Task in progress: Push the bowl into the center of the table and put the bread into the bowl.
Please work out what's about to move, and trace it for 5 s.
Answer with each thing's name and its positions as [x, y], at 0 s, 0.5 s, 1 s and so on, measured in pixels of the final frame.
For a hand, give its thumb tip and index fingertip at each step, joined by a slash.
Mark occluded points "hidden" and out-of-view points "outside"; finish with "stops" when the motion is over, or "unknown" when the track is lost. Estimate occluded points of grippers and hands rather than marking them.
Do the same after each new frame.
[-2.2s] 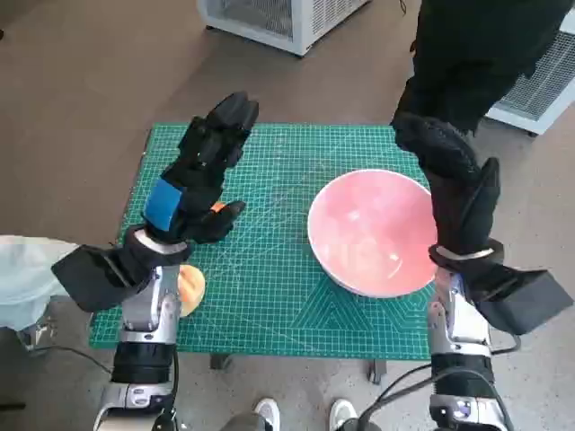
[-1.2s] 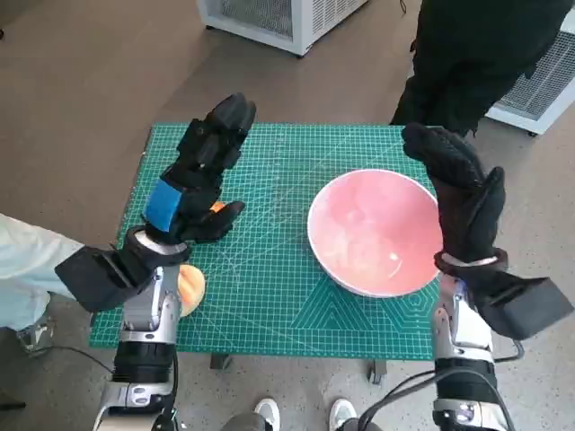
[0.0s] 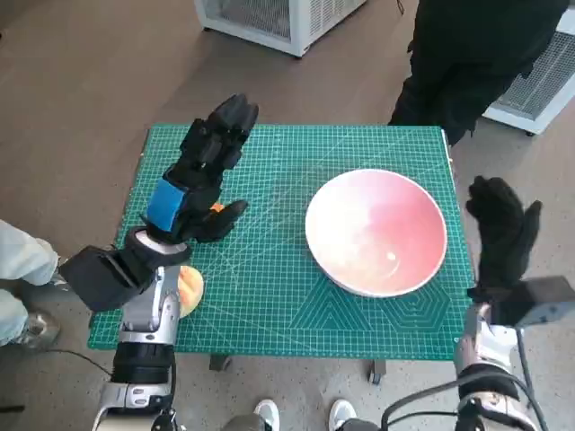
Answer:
pink bowl: [378, 233] [378, 233] [366, 230] [340, 225] [314, 223] [300, 224] stops
hand on the left: [245, 203]/[255, 107] [242, 205]/[250, 110] [236, 209]/[244, 115] [227, 215]/[234, 120] [218, 221]/[220, 126] [213, 223]/[212, 129] [221, 216]/[217, 122] [235, 204]/[232, 105] [241, 197]/[245, 92] [219, 201]/[228, 101] [198, 205]/[212, 110]
hand on the right: [538, 203]/[495, 180] [505, 201]/[466, 185] [479, 189]/[439, 176] [454, 170]/[412, 160] [427, 156]/[385, 149] [409, 150]/[368, 147] [419, 129]/[375, 125] [452, 101]/[392, 85] [473, 120]/[377, 86] [475, 123]/[373, 87] [478, 125]/[369, 88]

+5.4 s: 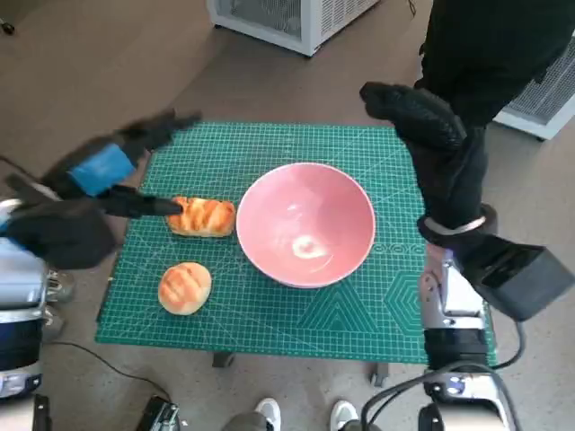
oblong bread loaf: [194, 218] [194, 218] [194, 218] [194, 219] [192, 209] [214, 188] [254, 166] [299, 199] [310, 221] [307, 228] [305, 232]
hand on the left: [181, 208]/[199, 118] [186, 232]/[208, 163] [192, 237]/[218, 191] [194, 239]/[217, 197] [188, 226]/[216, 188] [206, 206]/[240, 165] [242, 187]/[281, 138] [283, 217]/[326, 176] [292, 238]/[339, 195] [273, 241]/[327, 181] [237, 236]/[295, 163]
hand on the right: [480, 127]/[367, 89] [475, 129]/[365, 90] [476, 130]/[367, 92] [481, 131]/[370, 92] [484, 134]/[373, 95] [485, 137]/[373, 97] [485, 138]/[372, 98] [486, 141]/[374, 101] [493, 145]/[381, 105] [495, 148]/[384, 105] [490, 148]/[381, 106]

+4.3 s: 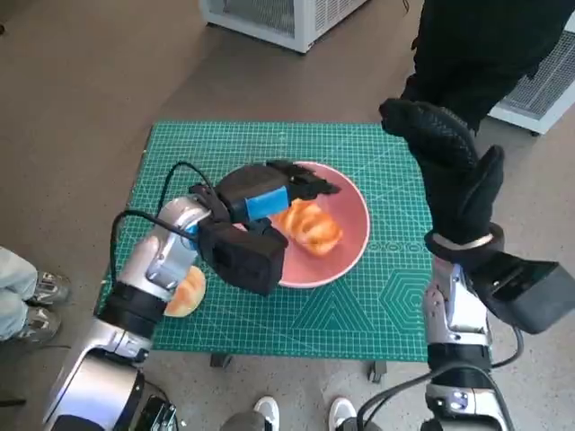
round bread bun: [179, 290] [179, 290] [179, 290] [179, 290] [179, 290] [179, 290] [179, 290] [185, 280] [174, 270] [205, 238] [251, 197]
hand on the left: [287, 243]/[339, 189] [253, 237]/[310, 169] [198, 246]/[252, 170] [152, 271]/[203, 194] [143, 302]/[192, 226] [159, 319]/[209, 251] [174, 325]/[217, 268] [185, 307]/[220, 271] [175, 298]/[208, 265] [208, 266]/[241, 232] [256, 227]/[291, 191]
hand on the right: [497, 147]/[385, 105] [492, 148]/[382, 106] [485, 149]/[378, 108] [478, 146]/[373, 108] [473, 141]/[368, 107] [470, 140]/[366, 108] [473, 141]/[368, 107] [474, 142]/[368, 108] [478, 141]/[373, 106] [480, 143]/[375, 107] [480, 147]/[376, 110]

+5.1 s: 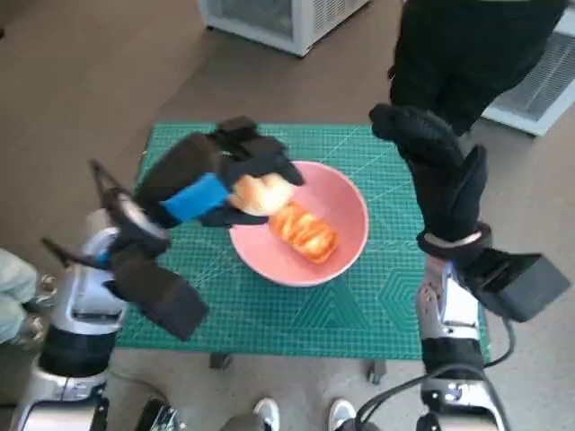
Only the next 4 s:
round bread bun: [261, 189] [303, 201] [309, 212] [328, 228] [330, 243] stops
hand on the left: [266, 219]/[301, 182] [306, 231]/[342, 197] [307, 243]/[349, 203] [306, 246]/[349, 178] [300, 219]/[322, 123] [274, 188]/[277, 85] [251, 181]/[253, 78] [245, 183]/[246, 86] [243, 183]/[243, 88]
hand on the right: [481, 147]/[376, 110] [489, 153]/[384, 114] [503, 159]/[395, 117] [505, 157]/[396, 116] [505, 155]/[395, 114] [501, 146]/[391, 107] [501, 141]/[392, 101] [494, 139]/[390, 101] [482, 138]/[385, 104]

